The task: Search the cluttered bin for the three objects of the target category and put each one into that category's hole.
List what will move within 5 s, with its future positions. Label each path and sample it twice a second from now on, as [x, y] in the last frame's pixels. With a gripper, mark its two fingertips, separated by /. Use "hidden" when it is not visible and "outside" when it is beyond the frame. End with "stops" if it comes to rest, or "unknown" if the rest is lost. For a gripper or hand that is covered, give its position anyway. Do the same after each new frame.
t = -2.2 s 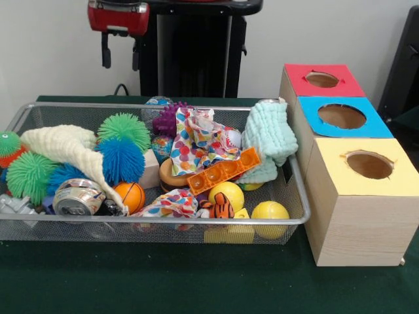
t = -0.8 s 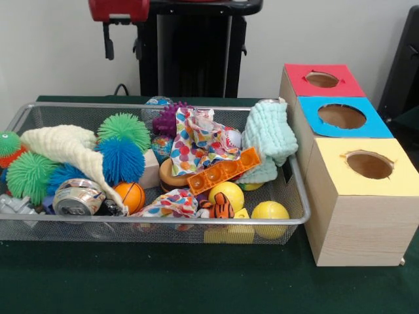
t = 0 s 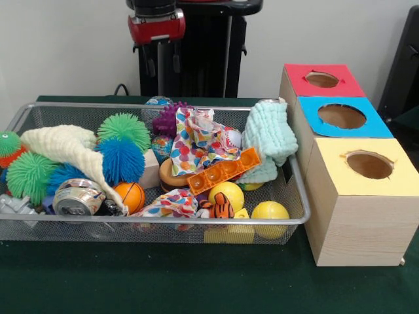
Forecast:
gripper: [172, 72]/[153, 76] [180, 77]/[162, 81] [180, 78]/[163, 83] [175, 88]/[158, 91] [165, 101]/[147, 104] [159, 110]/[141, 113] [160, 115]/[142, 117] [160, 115]/[142, 117] [160, 116]/[142, 118] [160, 116]/[142, 118] [151, 115]/[151, 115]

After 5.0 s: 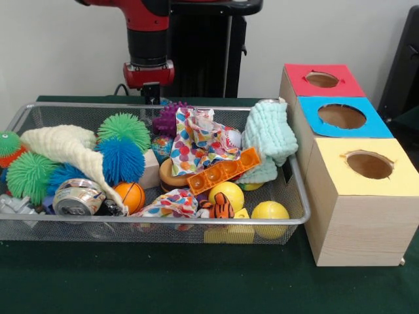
crushed clear plastic bottle with blue label: [158, 114] [158, 114] [159, 115] [159, 115] [159, 115] [159, 115] [159, 115] [159, 115] [159, 115] [161, 116] [166, 119]
gripper: [151, 115]/[151, 115] [151, 115]/[151, 115] [153, 116]/[137, 117] [154, 116]/[136, 117] [154, 116]/[136, 117] [154, 116]/[136, 115] [154, 116]/[136, 114] [154, 116]/[137, 114] [155, 116]/[137, 114] [156, 117]/[139, 115] [160, 118]/[142, 120]

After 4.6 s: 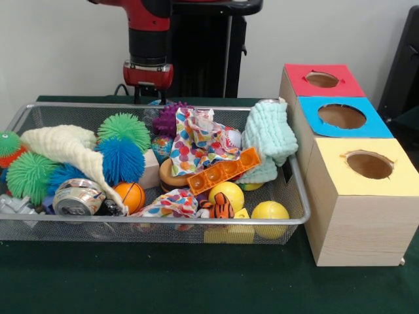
crushed clear plastic bottle with blue label: [161, 116] [168, 120] [177, 122] [199, 126] [212, 127] [208, 122] [196, 108] [171, 88] [163, 74] [185, 52] [226, 50]
gripper: [156, 117]/[139, 115] [162, 119]/[145, 121] [172, 122]/[155, 125] [197, 129]/[184, 132] [205, 131]/[192, 134] [205, 129]/[193, 132] [185, 106]/[179, 106] [161, 88]/[155, 88] [152, 72]/[146, 72] [176, 47]/[169, 47] [218, 48]/[211, 48]

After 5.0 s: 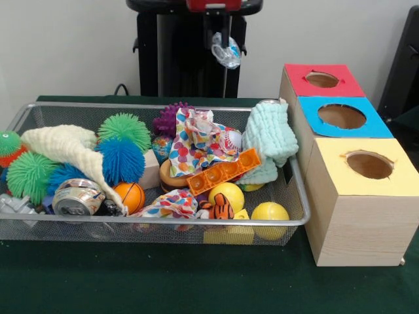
crushed clear plastic bottle with blue label: [226, 50] [252, 61] [273, 66] [281, 68] [277, 66] [260, 86] [249, 101] stops
gripper: [228, 50]/[222, 51] [254, 62]/[248, 62] [271, 67]/[265, 67] [278, 66]/[272, 66] [280, 62]/[275, 62] [249, 54]/[249, 54] [212, 40]/[212, 40] [201, 26]/[201, 26] [209, 43]/[207, 43] [223, 53]/[204, 54] [225, 59]/[208, 61]

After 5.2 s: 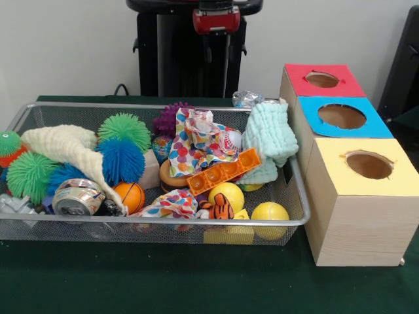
crushed clear plastic bottle with blue label: [249, 101] [249, 101] [249, 101] [249, 102] [250, 103] [253, 103] [257, 101] [260, 101] [261, 101] [255, 101] [253, 101]
gripper: [228, 61]/[211, 63] [236, 74]/[220, 76] [240, 85]/[224, 87] [241, 96]/[225, 98] [245, 98]/[229, 100] [246, 98]/[230, 99] [250, 94]/[234, 94] [252, 93]/[236, 93] [253, 93]/[237, 93] [246, 93]/[246, 93] [246, 93]/[246, 93]

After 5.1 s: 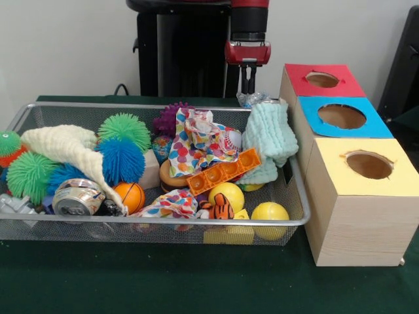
gripper: [247, 93]/[246, 93] [253, 93]/[237, 93] [253, 89]/[237, 90] [250, 58]/[234, 58] [254, 44]/[237, 43] [259, 42]/[243, 42] [262, 45]/[247, 46] [264, 53]/[248, 54] [261, 63]/[246, 64] [261, 73]/[246, 74] [260, 81]/[245, 82]

